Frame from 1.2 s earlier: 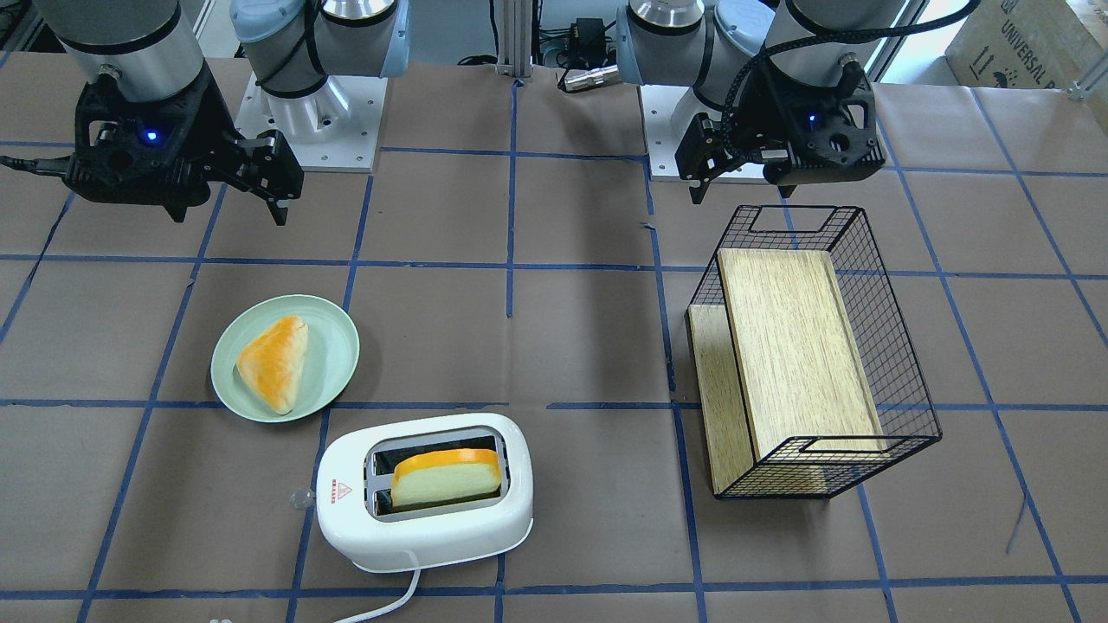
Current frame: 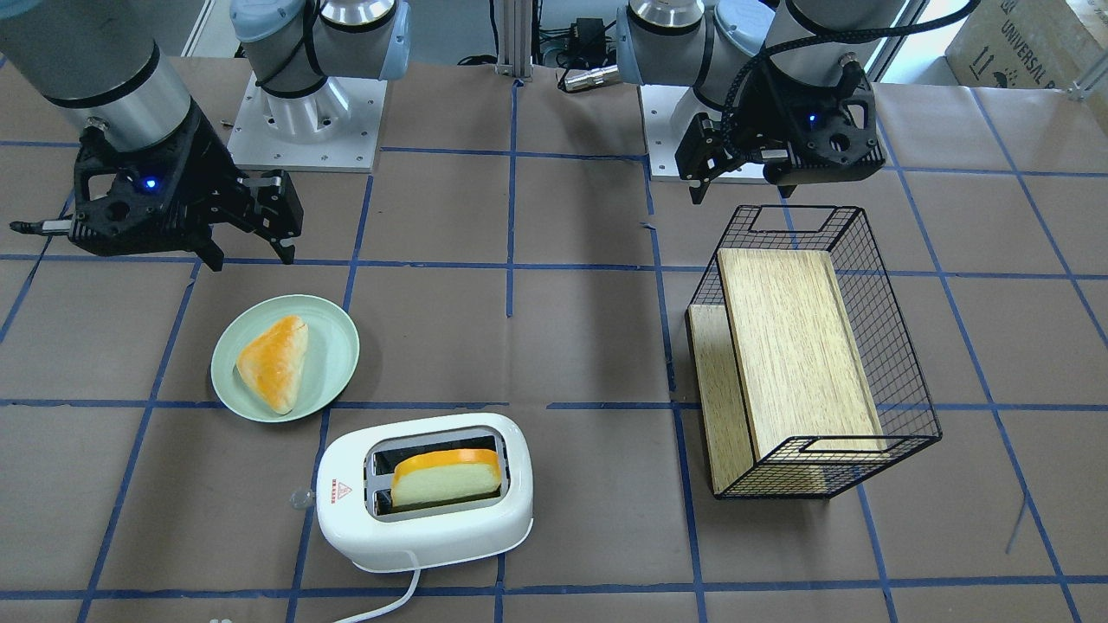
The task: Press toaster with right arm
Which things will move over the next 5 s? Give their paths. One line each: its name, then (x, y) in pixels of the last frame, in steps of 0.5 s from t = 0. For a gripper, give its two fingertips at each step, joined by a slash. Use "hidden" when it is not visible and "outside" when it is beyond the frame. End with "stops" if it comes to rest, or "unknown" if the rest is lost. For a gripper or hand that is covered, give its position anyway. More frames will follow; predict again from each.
robot's right gripper: (293, 260)/(222, 266) (254, 304)/(239, 306) (243, 306)/(242, 306) (242, 308)/(241, 308) (236, 328)/(236, 328) (258, 407)/(258, 407) (281, 469)/(281, 469) (296, 476)/(296, 476) (300, 482)/(299, 482) (301, 493)/(300, 493) (305, 501)/(305, 501)

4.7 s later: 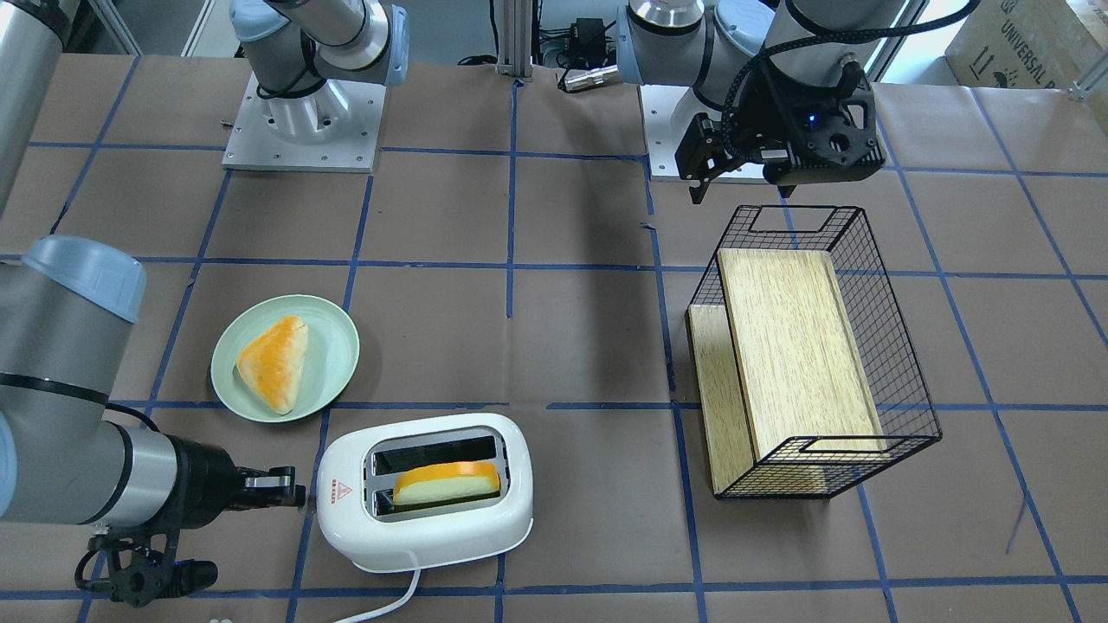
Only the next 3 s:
robot's right gripper: (303, 497)/(302, 497) (306, 504)/(306, 504) (308, 516)/(307, 516) (298, 521)/(297, 521) (254, 514)/(193, 524) (284, 419)/(181, 435) (287, 303)/(190, 314)

